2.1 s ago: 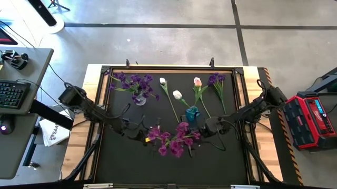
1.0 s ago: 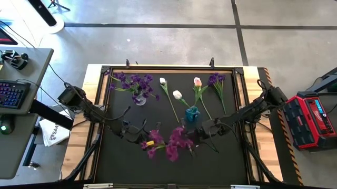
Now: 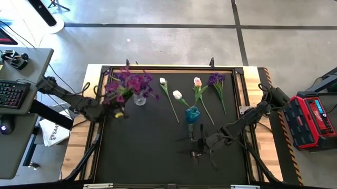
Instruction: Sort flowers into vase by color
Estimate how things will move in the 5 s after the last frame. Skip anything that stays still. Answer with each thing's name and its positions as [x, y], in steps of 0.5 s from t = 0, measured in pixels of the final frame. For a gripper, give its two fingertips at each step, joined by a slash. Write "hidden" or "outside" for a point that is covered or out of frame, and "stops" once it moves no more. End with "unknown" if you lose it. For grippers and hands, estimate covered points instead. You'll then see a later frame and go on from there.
magenta flower bunch: [125, 90] [124, 89] [123, 88] [124, 88] [128, 89] [129, 88] [128, 89] [128, 91] [131, 99] [143, 119] [163, 149]
purple flower bunch: [135, 87] [135, 86] [135, 86] [134, 85] [135, 85] [134, 85] [134, 84] [134, 84] [135, 89] [147, 109] [170, 144]
clear glass vase: [139, 98] [139, 98] [139, 98] [139, 98] [139, 98] [139, 98] [139, 98] [139, 98] [141, 100] [144, 105] [148, 113]
left gripper: [128, 108]/[126, 106] [130, 103]/[128, 101] [131, 98]/[130, 96] [133, 95]/[131, 92] [134, 98]/[133, 95] [134, 99]/[133, 95] [130, 99]/[129, 92] [126, 104]/[124, 93] [128, 113]/[126, 104] [132, 118]/[132, 111] [134, 113]/[134, 109]
right gripper: [176, 152]/[175, 140] [176, 151]/[175, 140] [175, 150]/[174, 139] [174, 150]/[174, 139] [174, 150]/[174, 139] [176, 147]/[176, 135] [185, 143]/[185, 132] [199, 143]/[197, 133] [204, 138]/[202, 131] [203, 132]/[202, 126] [204, 128]/[202, 121]

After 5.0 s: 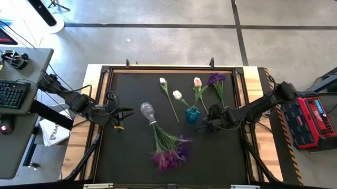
magenta flower bunch: [163, 149] [164, 151] [164, 149] [163, 147] [162, 145] [166, 144] [168, 145] [169, 147] [169, 147] [171, 143] [175, 134]
purple flower bunch: [170, 144] [171, 145] [170, 144] [169, 142] [168, 140] [170, 136] [172, 137] [173, 138] [173, 138] [173, 134] [173, 128]
clear glass vase: [148, 113] [148, 113] [148, 113] [148, 113] [148, 112] [149, 114] [148, 116] [147, 118] [146, 119] [144, 118] [138, 121]
left gripper: [134, 113]/[134, 109] [145, 126]/[143, 115] [150, 129]/[148, 118] [153, 129]/[153, 119] [156, 129]/[157, 121] [157, 127]/[159, 122] [156, 127]/[158, 122] [154, 128]/[157, 123] [153, 127]/[155, 122] [151, 127]/[153, 121] [149, 127]/[150, 121]
right gripper: [204, 128]/[202, 121] [203, 136]/[201, 129] [196, 140]/[194, 133] [188, 144]/[185, 136] [180, 148]/[177, 139] [176, 145]/[173, 136] [178, 147]/[176, 138] [181, 150]/[179, 140] [179, 149]/[178, 140] [175, 145]/[175, 139] [180, 142]/[180, 139]

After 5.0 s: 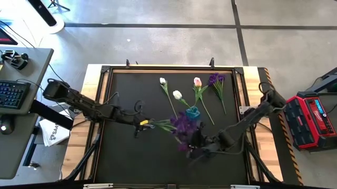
magenta flower bunch: [175, 133] [173, 114] [151, 86] [150, 78] [152, 72] [154, 70] [153, 71] [143, 76] [138, 76] [138, 72] [136, 70]
purple flower bunch: [173, 128] [165, 109] [141, 83] [142, 74] [146, 68] [149, 65] [148, 67] [138, 75] [131, 76] [129, 72] [127, 71]
clear glass vase: [138, 121] [145, 117] [140, 102] [139, 96] [140, 92] [140, 90] [141, 91] [141, 94] [140, 93] [137, 90] [135, 88]
left gripper: [149, 127]/[150, 121] [151, 119]/[150, 111] [144, 100]/[139, 95] [144, 93]/[138, 89] [145, 89]/[139, 84] [146, 86]/[141, 82] [147, 88]/[141, 83] [145, 92]/[139, 87] [143, 92]/[136, 87] [140, 88]/[134, 83] [138, 87]/[131, 82]
right gripper: [180, 142]/[180, 139] [193, 147]/[193, 145] [193, 153]/[193, 150] [193, 154]/[193, 149] [193, 154]/[194, 147] [193, 154]/[194, 146] stops

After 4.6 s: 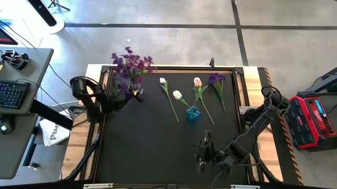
magenta flower bunch: [138, 72] [136, 70] [133, 68] [134, 70] [134, 71] [137, 72] [144, 71] [152, 69] [154, 68] [152, 69] [151, 69]
purple flower bunch: [128, 72] [126, 71] [124, 69] [125, 71] [125, 72] [127, 73] [134, 71] [141, 69] stops
clear glass vase: [137, 89] [135, 88] [133, 86] [133, 88] [134, 88] [135, 89] [140, 88] [144, 87] [147, 86] stops
left gripper: [140, 88]/[133, 83] [138, 86]/[131, 82] [135, 85]/[129, 80] [136, 87]/[130, 82] [136, 87]/[130, 82] [137, 88]/[131, 84] [142, 87]/[136, 82] [148, 85]/[141, 80] stops

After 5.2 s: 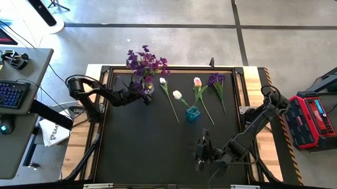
magenta flower bunch: [151, 69] [151, 71] [151, 71] [151, 71] [151, 71] [150, 68] [145, 65] [146, 63] [148, 63] [148, 66] [148, 68]
purple flower bunch: [141, 68] [142, 67] [141, 67] [141, 67] [141, 67] [141, 65] [136, 62] [136, 59] [138, 60] [138, 62] [138, 62]
clear glass vase: [147, 87] [147, 86] [147, 86] [147, 86] [147, 86] [144, 84] [140, 82] [142, 80] stops
left gripper: [150, 87]/[140, 78] [147, 90]/[137, 80] [150, 85]/[140, 79] [150, 83]/[143, 78] [150, 82]/[144, 78] [147, 80]/[141, 76] [143, 78]/[138, 74] [144, 76]/[139, 72] [147, 76]/[139, 71] [147, 79]/[137, 73] [144, 82]/[133, 75]

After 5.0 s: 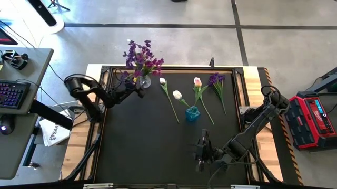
blue glass vase: [192, 114] [192, 114] [192, 114] [192, 114] [192, 112] [192, 111] [195, 108] [192, 88] [185, 83] stops
white tulip: [183, 101] [183, 101] [183, 101] [183, 101] [182, 98] [181, 101] [185, 98] [197, 68] [189, 59] stops
pink tulip: [197, 93] [197, 93] [197, 93] [197, 93] [197, 92] [192, 91] [190, 89] [204, 65] [199, 69] [198, 71] [198, 72]
left gripper: [144, 82]/[133, 75] [140, 84]/[129, 78] [145, 108]/[137, 97] [148, 131]/[147, 111] [150, 136]/[150, 112] stops
right gripper: [188, 152]/[189, 144] [192, 153]/[193, 147] [203, 146]/[205, 137] [194, 129]/[202, 118] [189, 117]/[199, 109] [189, 114]/[198, 107] [193, 111]/[201, 105] [191, 90]/[197, 82] [184, 87]/[190, 79] [185, 89]/[191, 80] [186, 91]/[192, 80]

